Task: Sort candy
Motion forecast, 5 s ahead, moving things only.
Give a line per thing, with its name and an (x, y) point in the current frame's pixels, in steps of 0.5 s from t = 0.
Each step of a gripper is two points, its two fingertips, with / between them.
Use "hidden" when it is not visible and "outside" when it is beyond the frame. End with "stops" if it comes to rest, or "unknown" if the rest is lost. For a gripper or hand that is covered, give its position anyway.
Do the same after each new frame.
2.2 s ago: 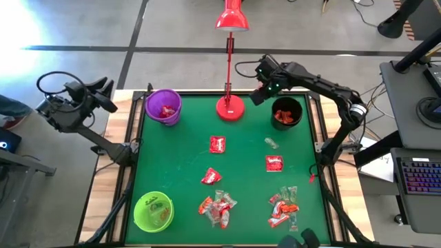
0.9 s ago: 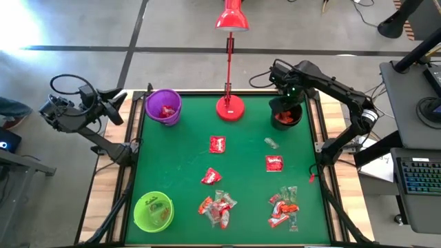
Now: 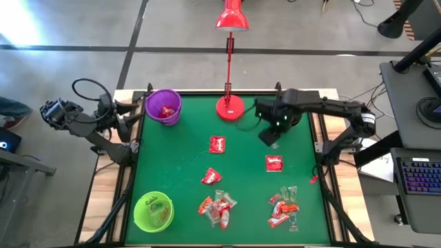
clear wrapped candy: (292, 194) (292, 194) (292, 194) hidden hidden hidden hidden hidden hidden (216, 146) (207, 150)
robot's left gripper: (141, 107)/(145, 115) (144, 109)/(149, 117) (143, 107)/(149, 116) (143, 107)/(149, 116) (143, 106)/(149, 114) (143, 106)/(149, 114) (144, 106)/(149, 114) (151, 111)/(157, 120) (164, 120)/(170, 129) (181, 135)/(185, 143) (194, 142)/(196, 150)
robot's right gripper: (274, 138)/(279, 134) (282, 163)/(288, 160) (285, 181)/(292, 179) (289, 194)/(296, 192) (292, 198)/(299, 196) (292, 198)/(296, 197) (292, 195)/(293, 195) (274, 172)/(275, 172) (241, 152)/(241, 152) (218, 156)/(219, 155) (204, 156)/(204, 155)

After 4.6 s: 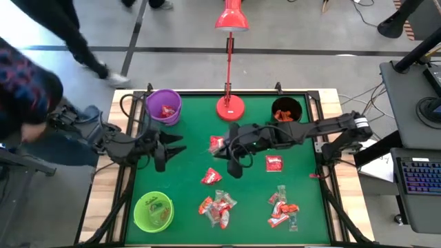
clear wrapped candy: (216, 146) (205, 151) (206, 147) (206, 147) (201, 157) (194, 169) (177, 190) (161, 211) (158, 217) stops
robot's left gripper: (184, 137)/(187, 146) (196, 143)/(198, 152) (203, 139)/(206, 149) (205, 142)/(207, 147) (206, 143)/(206, 144) (194, 171)/(194, 171) (164, 195)/(164, 195) (155, 208)/(155, 208) (157, 198)/(157, 203) (170, 159)/(171, 164) (165, 147)/(166, 152)
robot's right gripper: (214, 155)/(214, 155) (203, 155)/(203, 154) (203, 153)/(203, 153) (203, 152)/(203, 152) (203, 153)/(203, 148) (217, 154)/(218, 147) (222, 155)/(222, 148) (222, 152)/(223, 145) (221, 144)/(223, 135) (216, 135)/(220, 129) (216, 133)/(222, 129)

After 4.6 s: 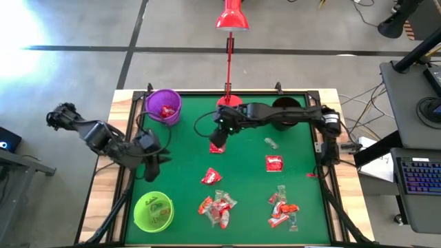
robot's left gripper: (170, 154)/(171, 159) (164, 146)/(165, 151) (161, 144)/(162, 150) (160, 144)/(160, 149) (159, 144)/(160, 149) stops
robot's right gripper: (216, 133)/(221, 127) (216, 134)/(222, 130) (218, 140)/(224, 136) (222, 139)/(228, 136) (223, 140)/(229, 136) (220, 141)/(226, 138) (219, 141)/(225, 137) (220, 142)/(226, 139) (222, 146)/(227, 142) (228, 150)/(230, 148) (227, 143)/(227, 143)

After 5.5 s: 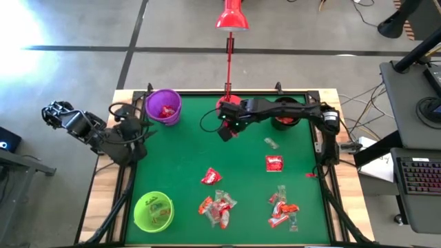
red candy packet: (231, 130) (240, 119) (249, 108) (250, 108) (236, 123) (222, 139) (220, 142) stops
robot's left gripper: (155, 124)/(157, 130) (152, 113)/(155, 118) (140, 97)/(144, 100) (143, 101)/(147, 104) (145, 107)/(148, 111) (148, 116)/(153, 124) (151, 118)/(156, 126) stops
robot's right gripper: (233, 128)/(233, 128) (253, 121)/(253, 121) (261, 106)/(261, 106) (249, 99)/(249, 99) (232, 97)/(232, 97) (228, 105)/(229, 105) (220, 132)/(223, 129) (219, 140)/(220, 135) (219, 139)/(219, 133) (220, 142)/(220, 137) (219, 138)/(219, 137)

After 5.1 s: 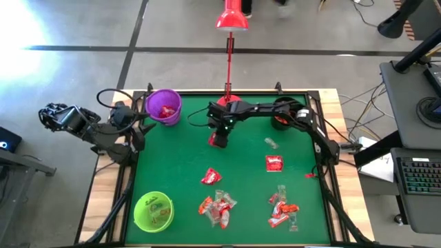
red candy packet: (216, 140) (195, 120) (183, 101) (179, 100) (178, 103) (180, 97) (181, 93) (181, 93) (181, 93) (171, 103) (164, 107)
robot's left gripper: (151, 115)/(157, 124) (151, 115)/(156, 123) (145, 106)/(152, 110) (148, 104)/(155, 108) (154, 98)/(161, 102) (158, 92)/(165, 96) (173, 94)/(177, 98) (180, 91)/(182, 95) (181, 92)/(181, 92) (170, 100)/(170, 100) (155, 101)/(155, 101)
robot's right gripper: (218, 136)/(218, 136) (201, 120)/(201, 120) (186, 92)/(186, 92) (182, 97)/(182, 97) (182, 100)/(182, 99) (184, 94)/(184, 94) (186, 90)/(186, 90) (186, 90)/(186, 90) (185, 91)/(186, 90) (190, 99)/(193, 94) (209, 114)/(212, 110)

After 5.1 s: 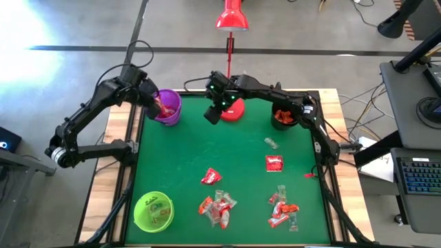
crumpled red candy packet: (212, 176) (212, 176) (212, 176) (212, 176) (212, 176) (212, 176) (211, 177) (211, 178) (210, 178) (206, 169) (193, 136)
robot's left gripper: (154, 101)/(155, 102) (152, 101)/(156, 105) (158, 106)/(161, 110) (158, 105)/(161, 109) (158, 105)/(161, 109) (158, 105)/(161, 109) (159, 104)/(162, 108) stops
robot's right gripper: (210, 115)/(213, 111) (220, 132)/(222, 127) (243, 155)/(244, 150) (230, 179)/(229, 174) (215, 178)/(211, 173) (213, 179)/(209, 172) (213, 176)/(208, 170) (215, 179)/(210, 173) (215, 178)/(213, 174) (211, 171)/(211, 171) (198, 141)/(198, 141)

